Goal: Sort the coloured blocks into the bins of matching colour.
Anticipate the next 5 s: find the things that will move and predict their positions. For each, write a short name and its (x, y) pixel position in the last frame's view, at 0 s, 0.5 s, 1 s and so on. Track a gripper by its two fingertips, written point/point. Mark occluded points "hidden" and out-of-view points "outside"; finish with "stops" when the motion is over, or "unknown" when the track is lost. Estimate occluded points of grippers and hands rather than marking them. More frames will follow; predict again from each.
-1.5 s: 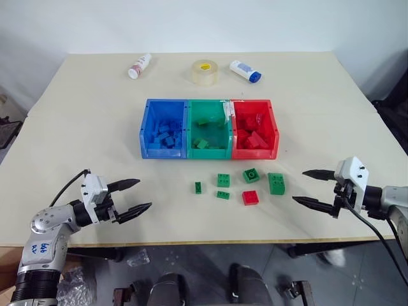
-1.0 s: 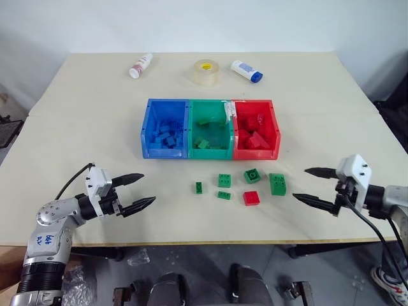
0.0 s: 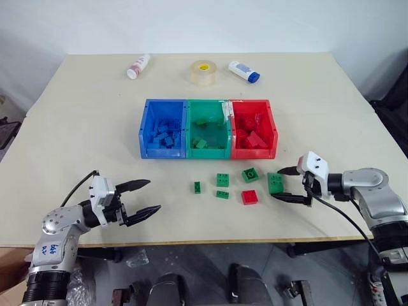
large green block: (276, 184) (252, 164) (228, 144) (204, 133) (212, 128) (210, 126) stops
red square block: (250, 198) (250, 198) (250, 198) (250, 198) (250, 198) (250, 198) (250, 197) (248, 191) (248, 158) (254, 122) (253, 122)
left gripper: (151, 181)/(161, 206) (152, 179)/(162, 205) (152, 177)/(162, 204) (153, 176)/(161, 204) (151, 180)/(155, 209) (152, 177)/(156, 206) (155, 176)/(159, 206) (159, 178)/(163, 209) (160, 178)/(164, 209) (162, 176)/(167, 206) (162, 174)/(166, 204)
right gripper: (277, 171)/(270, 194) (257, 151)/(248, 174) (237, 130)/(225, 153) (219, 113)/(206, 135) (247, 146)/(239, 172) (297, 181)/(289, 207) (271, 183)/(266, 209) (244, 180)/(240, 199) (248, 149)/(241, 165) (262, 113)/(247, 133) (289, 144)/(276, 168)

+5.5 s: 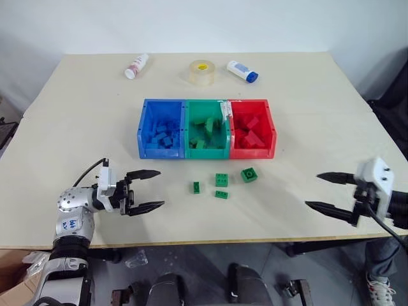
green square block with hollow underside: (250, 175) (244, 161) (236, 143) (228, 126) (203, 135) (206, 135) (206, 135) (206, 135) (206, 135) (206, 135) (208, 140)
green square studded block: (222, 180) (222, 180) (222, 180) (222, 180) (222, 180) (222, 180) (222, 180) (222, 180) (220, 166) (212, 115) (194, 130)
right gripper: (316, 176)/(305, 202) (280, 155)/(268, 178) (255, 136)/(242, 156) (229, 118)/(217, 133) (218, 113)/(206, 136) (285, 177)/(279, 205) (285, 173)/(277, 201) (229, 169)/(222, 191) (223, 160)/(215, 173) (217, 109)/(205, 122) (221, 114)/(212, 139)

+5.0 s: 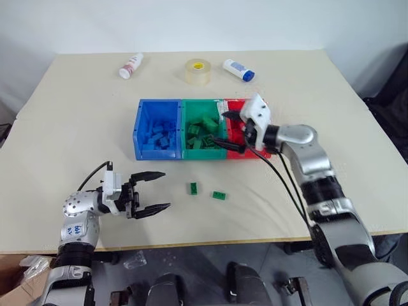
green square block with hollow underside: (208, 140) (212, 140) (212, 140) (212, 140) (212, 140) (211, 140) (209, 140) (212, 140) (214, 140) (214, 140) (219, 140)
green square studded block: (194, 130) (196, 130) (196, 130) (196, 130) (196, 130) (196, 130) (193, 129) (195, 128) (198, 128) (198, 128) (203, 128)
small green brick: (221, 195) (221, 195) (221, 195) (221, 196) (216, 181) (205, 131) (209, 148) (210, 148) (212, 148) (212, 148) (217, 148)
small dark green brick: (196, 188) (196, 188) (196, 188) (196, 188) (196, 188) (196, 188) (196, 188) (196, 188) (196, 188) (196, 188) (205, 174)
left gripper: (166, 174)/(171, 204) (168, 174)/(172, 204) (170, 175)/(173, 205) (171, 178)/(174, 208) (173, 179)/(176, 209) (174, 178)/(178, 208) (171, 179)/(176, 209) (165, 179)/(169, 209) (163, 178)/(168, 207) (199, 176)/(202, 199) (208, 168)/(210, 180)
right gripper: (221, 114)/(212, 139) (300, 185)/(293, 214) (282, 188)/(275, 209) (244, 190)/(241, 204) (218, 177)/(216, 186) (208, 124)/(204, 136) (226, 136)/(218, 163) (269, 179)/(268, 209) (276, 169)/(271, 198) (269, 168)/(263, 198) (272, 168)/(263, 196)

